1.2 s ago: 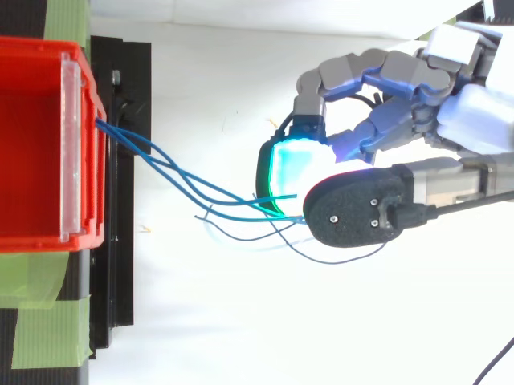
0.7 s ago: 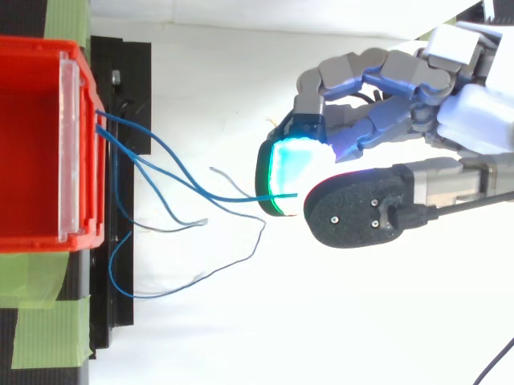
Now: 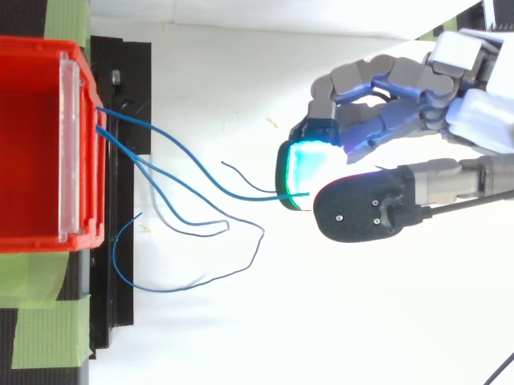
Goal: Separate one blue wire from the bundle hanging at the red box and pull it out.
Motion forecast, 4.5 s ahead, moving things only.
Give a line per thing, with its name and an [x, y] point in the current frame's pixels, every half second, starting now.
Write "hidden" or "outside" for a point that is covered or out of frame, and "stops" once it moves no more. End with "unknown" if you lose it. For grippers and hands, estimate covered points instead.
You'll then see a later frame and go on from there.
blue wire: [225, 190] [231, 183] [238, 176] [241, 173] [239, 179] [230, 191] [222, 203] stops
blue wire: [231, 234] [231, 234] [231, 234] [231, 238] [230, 245] stops
blue wire: [168, 204] [167, 203] [166, 202] [163, 206] [157, 216] [160, 215] stops
robot's hand: [337, 207] [346, 211] [352, 217] [356, 226] [342, 237] [326, 248] [333, 253] stops

